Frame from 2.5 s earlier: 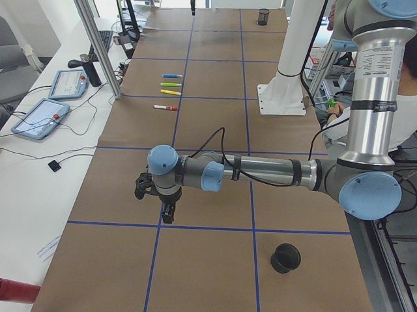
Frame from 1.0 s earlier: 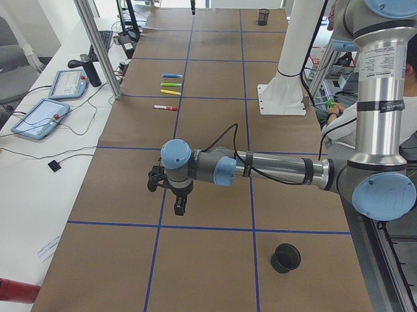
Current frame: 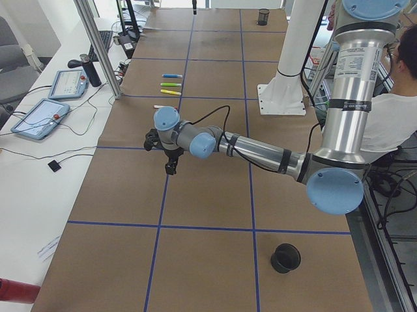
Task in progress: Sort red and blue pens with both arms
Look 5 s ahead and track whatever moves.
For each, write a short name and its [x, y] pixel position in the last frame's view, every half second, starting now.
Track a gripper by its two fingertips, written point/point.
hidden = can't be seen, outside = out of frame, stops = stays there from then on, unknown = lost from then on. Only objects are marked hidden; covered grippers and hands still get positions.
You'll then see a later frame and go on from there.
white marker with red cap: [166, 108] hidden hidden hidden [166, 108] [166, 108] [166, 108] [165, 108] [163, 108] [162, 108] [159, 125]
robot's left gripper: [174, 173]/[181, 156] [173, 139]/[179, 124] [169, 120]/[175, 108] [166, 110]/[172, 101] [166, 111]/[171, 103] [168, 112]/[173, 104] [170, 112]/[175, 105] [172, 112]/[175, 106] [173, 111]/[174, 109] [170, 110]/[171, 108] [170, 127]/[171, 124]

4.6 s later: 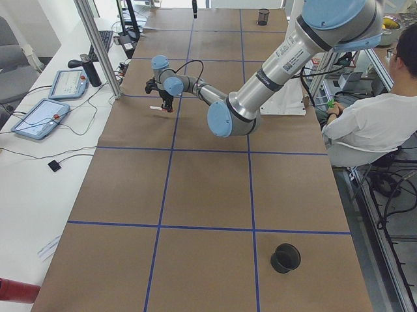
white marker with red cap: [162, 109] [159, 131] [161, 170] [165, 212] [175, 245] [213, 243] [251, 242] [276, 242] [286, 243] [296, 245] [293, 247]
robot's left gripper: [169, 112]/[170, 110] [169, 133]/[169, 131] [159, 168]/[159, 165] [161, 214]/[161, 211] [190, 247]/[190, 242] [228, 242]/[226, 237] [262, 229]/[259, 225] [296, 232]/[292, 228] [308, 233]/[304, 230] [308, 236]/[304, 232] [306, 237]/[302, 234]
robot's right gripper: [196, 23]/[196, 18] [195, 25]/[195, 20] [195, 26]/[195, 22] [196, 28]/[195, 23] [196, 29]/[195, 24] [198, 33]/[197, 28] [198, 36]/[198, 31] stops

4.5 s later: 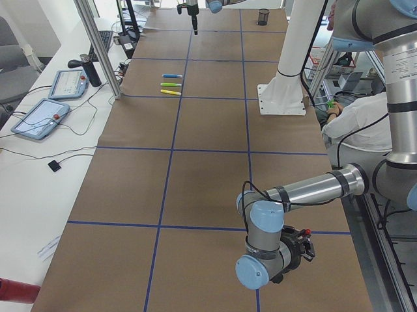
white marker with red cap: [296, 245] [293, 247] [291, 249] [289, 252] [289, 254] [289, 256] stops
robot's left gripper: [308, 236]/[304, 232] [306, 237]/[302, 234] [300, 240]/[296, 237] [297, 240]/[293, 237] [301, 244]/[292, 236] [295, 248]/[275, 230] [236, 240]/[224, 217] [182, 236]/[180, 211] [153, 212]/[158, 189] [142, 197]/[150, 176] [143, 193]/[149, 172]
robot's right gripper: [197, 39]/[197, 33] [197, 39]/[197, 33] [197, 38]/[197, 33] [197, 38]/[197, 33] [197, 38]/[197, 33] [197, 38]/[196, 33] [194, 40]/[193, 35] [187, 46]/[186, 40] [179, 59]/[180, 53] [181, 73]/[183, 66] [179, 80]/[181, 72]

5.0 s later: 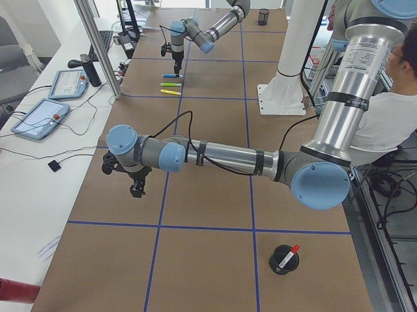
blue pen: [172, 76] [172, 76] [172, 72] [172, 60] [173, 48] [184, 36] [197, 23] [212, 12] [231, 9] [247, 6] [256, 4]
robot's left gripper: [143, 193]/[149, 172] [143, 194]/[150, 173] [144, 195]/[150, 173] [144, 195]/[150, 173] [145, 195]/[151, 174] [147, 197]/[153, 176] [147, 197]/[153, 176] [148, 197]/[154, 176] [151, 201]/[157, 180] [150, 199]/[157, 178] [149, 197]/[156, 176]
robot's right gripper: [179, 80]/[181, 73] [180, 82]/[182, 76] [181, 81]/[182, 79] [180, 75]/[181, 74] [181, 56]/[182, 55] [186, 38]/[187, 37] [201, 23]/[201, 22] [219, 14]/[219, 13] [238, 9]/[238, 8] [254, 5]/[254, 4] [263, 2]/[262, 1]

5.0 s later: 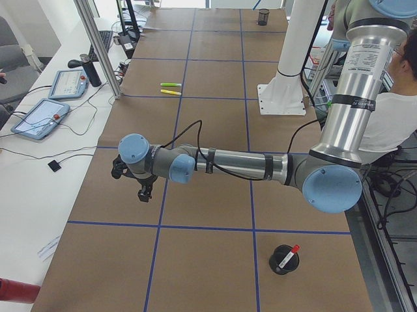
blue pen: [257, 4] [260, 4] [263, 4] [265, 6] [264, 11] [263, 15] stops
robot's left gripper: [149, 197]/[156, 176] [148, 193]/[156, 172] [148, 191]/[156, 171] [147, 191]/[155, 170] [146, 189]/[154, 168] [146, 189]/[153, 168] [146, 189]/[154, 168] [147, 192]/[155, 171] [153, 195]/[159, 174] [160, 208]/[166, 186] [164, 207]/[168, 186]
robot's right gripper: [263, 1]/[263, 1] outside outside [271, 2]/[271, 2] [269, 6]/[269, 5] [268, 7]/[269, 6] [262, 8]/[263, 5] [246, 11]/[246, 8] [229, 11]/[227, 7] [213, 15]/[212, 10] [203, 20]/[201, 15]

